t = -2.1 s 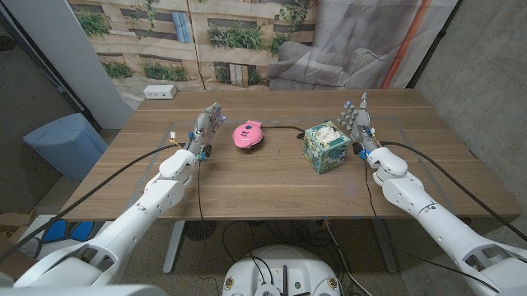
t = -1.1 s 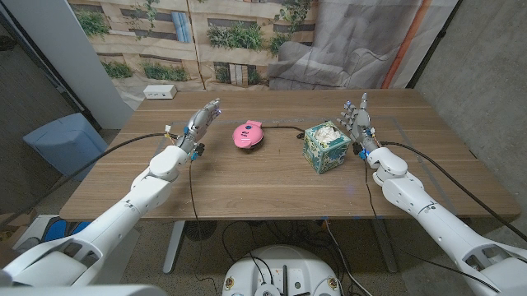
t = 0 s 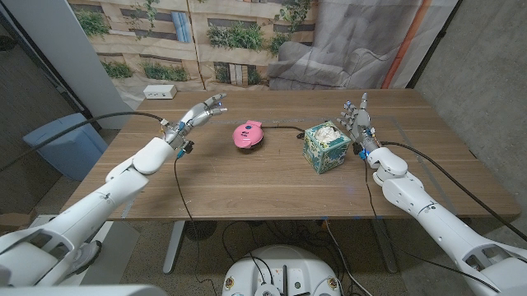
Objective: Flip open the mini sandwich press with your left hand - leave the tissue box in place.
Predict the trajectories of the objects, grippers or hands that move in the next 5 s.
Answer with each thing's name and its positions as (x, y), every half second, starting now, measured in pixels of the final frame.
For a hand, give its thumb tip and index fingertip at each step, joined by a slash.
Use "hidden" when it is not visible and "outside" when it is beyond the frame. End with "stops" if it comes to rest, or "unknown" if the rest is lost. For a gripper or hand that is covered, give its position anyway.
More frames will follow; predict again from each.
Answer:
left robot hand: (227, 109)/(226, 95) (231, 116)/(230, 96) (233, 121)/(234, 97) (235, 129)/(240, 104) (237, 138)/(247, 111) (237, 144)/(250, 116) (238, 148)/(252, 121) (239, 151)/(253, 125) stops

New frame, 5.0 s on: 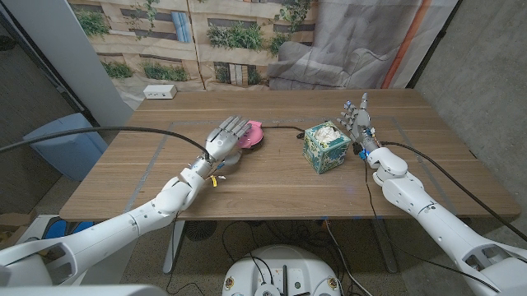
left robot hand: (241, 151)/(250, 126) (243, 149)/(253, 123) (244, 148)/(253, 122) (244, 145)/(253, 120) (245, 141)/(253, 117) (247, 136)/(256, 111) (248, 131)/(258, 106) (249, 126)/(259, 100) (251, 121)/(262, 96) (253, 117)/(264, 91) (252, 113)/(264, 88)

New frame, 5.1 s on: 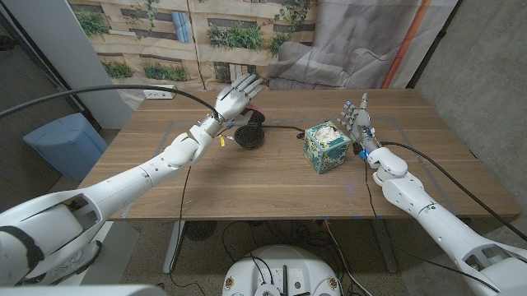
left robot hand: (252, 112)/(263, 87) (254, 108)/(266, 83) (256, 106)/(268, 81) (259, 105)/(272, 82) (260, 104)/(273, 81) (259, 104)/(273, 81) (261, 102)/(275, 79) (258, 101)/(270, 78) (251, 100)/(260, 76) (245, 100)/(250, 74) (240, 98)/(238, 74)

